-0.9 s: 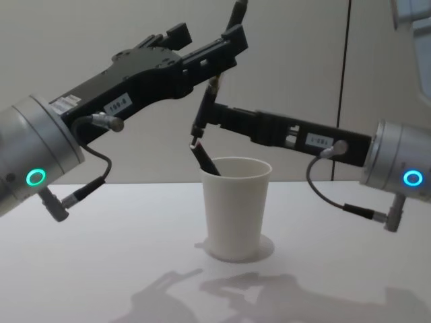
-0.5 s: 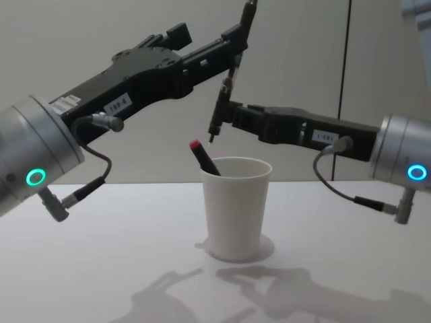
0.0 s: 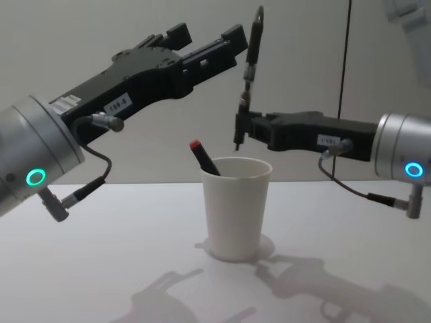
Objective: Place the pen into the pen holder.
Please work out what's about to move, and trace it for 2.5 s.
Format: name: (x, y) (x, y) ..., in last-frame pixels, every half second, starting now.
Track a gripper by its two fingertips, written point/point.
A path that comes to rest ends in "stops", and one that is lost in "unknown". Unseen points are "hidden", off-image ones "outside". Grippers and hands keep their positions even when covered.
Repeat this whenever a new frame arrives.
black pen: (250, 79) (256, 108) (244, 156) (235, 194) stops
right gripper: (238, 123)/(246, 122) (247, 139)/(261, 134) (236, 140)/(266, 130) (226, 140)/(269, 126) stops

